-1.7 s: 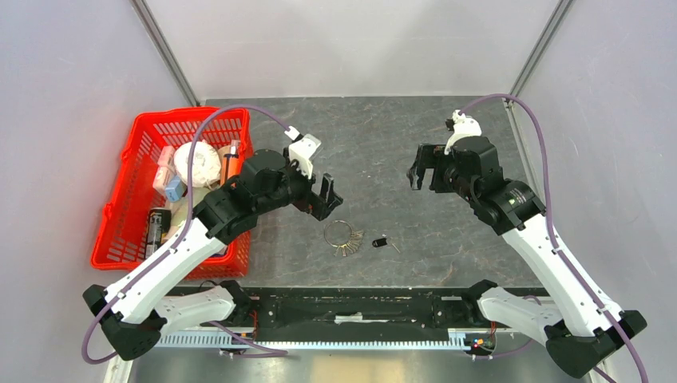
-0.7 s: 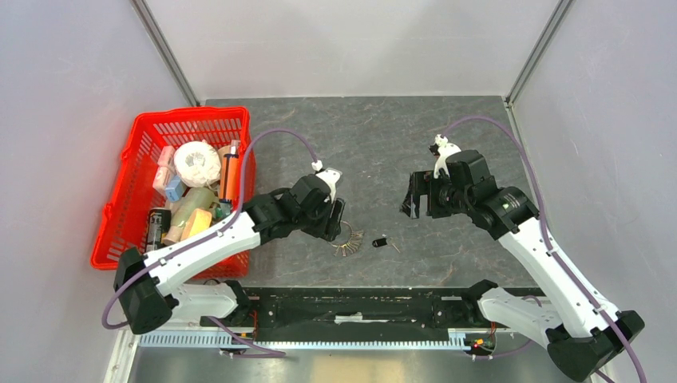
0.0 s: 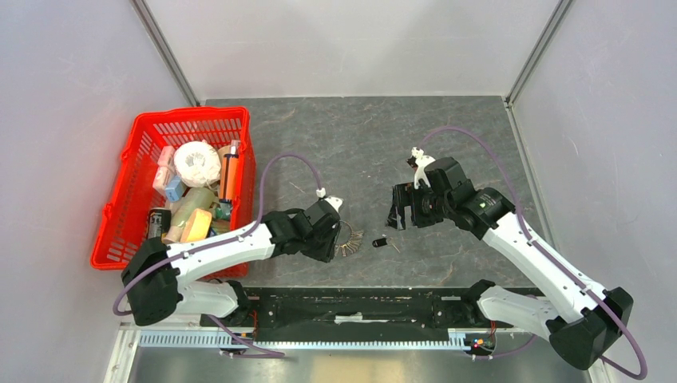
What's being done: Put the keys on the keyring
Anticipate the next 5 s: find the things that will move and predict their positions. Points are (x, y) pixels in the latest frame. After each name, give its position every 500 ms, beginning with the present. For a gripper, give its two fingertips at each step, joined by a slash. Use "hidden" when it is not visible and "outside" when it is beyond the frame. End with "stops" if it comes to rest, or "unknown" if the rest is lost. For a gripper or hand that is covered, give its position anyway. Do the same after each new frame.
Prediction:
large metal keyring with clips: (343, 237) (343, 237) (343, 237) (343, 237) (343, 237) (343, 235) (349, 252) (358, 273) (366, 277) stops
robot's left gripper: (323, 252)/(332, 256) (331, 254)/(339, 257) (331, 252)/(339, 254) (332, 253)/(335, 254) (337, 252)/(337, 252) (336, 250)/(336, 250) (350, 254)/(350, 254) (354, 267)/(354, 267) (359, 271)/(359, 271) stops
robot's right gripper: (387, 223)/(410, 218) (386, 227)/(410, 222) (387, 229)/(410, 223) (387, 231)/(410, 225) (387, 232)/(411, 226) (388, 235)/(411, 228) (385, 241)/(403, 228) (387, 267)/(394, 248) (378, 283)/(378, 260) (368, 281)/(367, 261) (364, 279)/(362, 266)

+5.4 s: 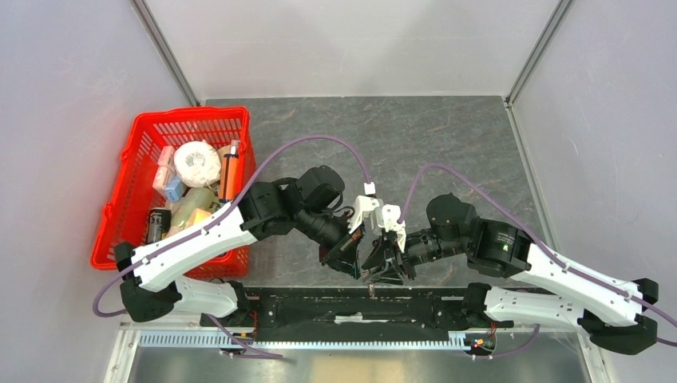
large metal keyring with clips: (369, 280) (369, 282) (369, 284) (367, 284) (371, 286) (376, 286) (382, 269) (381, 248) (387, 233) stops
robot's left gripper: (359, 276)/(359, 276) (360, 277)/(360, 277) (361, 278)/(361, 278) (360, 277)/(360, 277) (361, 276)/(361, 276) (365, 257)/(365, 270) (364, 241)/(368, 252) (365, 227)/(369, 236) (367, 217)/(368, 227) (368, 209)/(368, 218) (370, 209)/(370, 216)
robot's right gripper: (364, 280)/(362, 268) (367, 277)/(365, 265) (366, 275)/(365, 266) (364, 274)/(364, 273) (365, 273)/(365, 273) (372, 275)/(372, 275) (377, 252)/(377, 252) (380, 228)/(380, 228) (388, 211)/(388, 211) (391, 209)/(391, 209) (385, 208)/(385, 208)

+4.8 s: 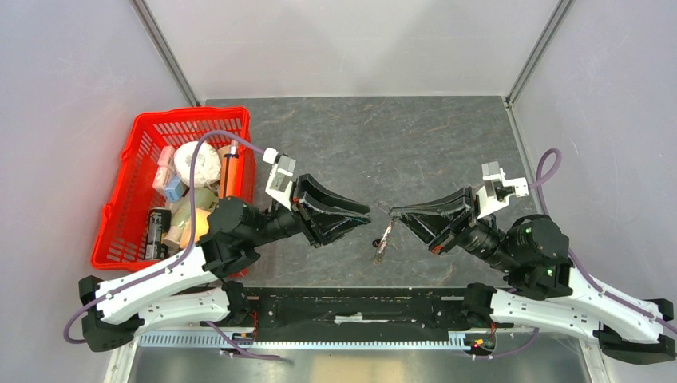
large metal keyring with clips: (385, 232) (380, 233) (377, 234) (375, 236) (378, 234) (379, 235) (374, 241) (365, 252) (362, 257) (361, 257) (355, 263)
robot's left gripper: (370, 209)/(370, 216) (369, 209)/(369, 216) (368, 207)/(368, 213) (368, 208)/(368, 212) (370, 209)/(370, 209) (372, 215)/(372, 215) (365, 223)/(365, 223) (357, 233)/(357, 233) (356, 238)/(356, 238) (354, 239)/(354, 239) (351, 242)/(351, 242)
robot's right gripper: (389, 208)/(389, 208) (379, 210)/(379, 210) (378, 212)/(378, 212) (375, 214)/(375, 214) (375, 214)/(375, 214) (381, 220)/(381, 216) (398, 222)/(403, 209) (387, 220)/(402, 211) (390, 223)/(403, 221) (387, 234)/(397, 234) (385, 236)/(393, 236)

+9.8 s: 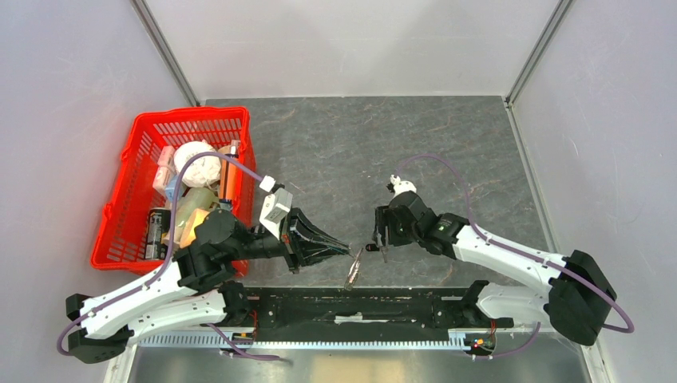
large metal keyring with clips: (354, 267) (349, 270) (343, 273) (338, 275) (332, 277) (328, 278) (326, 278) (331, 275) stops
key with black tag: (377, 249) (375, 248) (374, 247) (373, 247) (373, 248) (371, 248) (366, 244) stops
robot's left gripper: (349, 248)/(349, 248) (345, 249)/(345, 249) (338, 252)/(338, 252) (331, 255)/(331, 255) (324, 259)/(324, 259) (320, 260)/(320, 260) (320, 260)/(320, 260) (328, 257)/(328, 257) stops
robot's right gripper: (375, 237)/(395, 233) (374, 245)/(399, 247) (369, 246)/(395, 253) (367, 239)/(392, 253) (366, 238)/(389, 253) (373, 247)/(376, 248) (371, 235)/(377, 238) (383, 233)/(402, 238) (371, 236)/(385, 240) (365, 237)/(377, 242) (369, 236)/(376, 240)

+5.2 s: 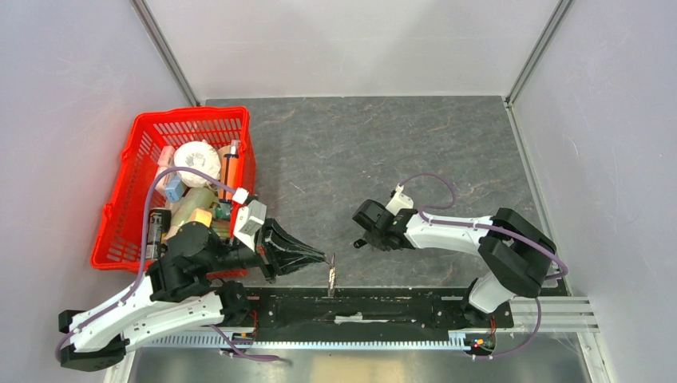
large metal keyring with clips: (332, 274) (332, 274) (331, 274) (335, 273) (341, 275) (344, 283) (345, 285) (345, 282) stops
key with black tag: (364, 242) (363, 243) (363, 237) (373, 227) (373, 233) (372, 253) (368, 262) (359, 263) (350, 264) stops
robot's left gripper: (327, 255)/(327, 255) (326, 255)/(326, 255) (326, 255)/(326, 255) (328, 253)/(328, 253) (337, 255)/(337, 255) (340, 265)/(340, 265) (341, 270)/(341, 270) (341, 268)/(341, 268) (342, 264)/(342, 264) stops
robot's right gripper: (369, 236)/(374, 239) (371, 237)/(371, 237) (369, 230)/(369, 230) (376, 211)/(376, 211) (377, 220)/(377, 220) (372, 243)/(372, 243) (369, 259)/(369, 259) (362, 260)/(362, 260) (353, 257)/(353, 257) stops

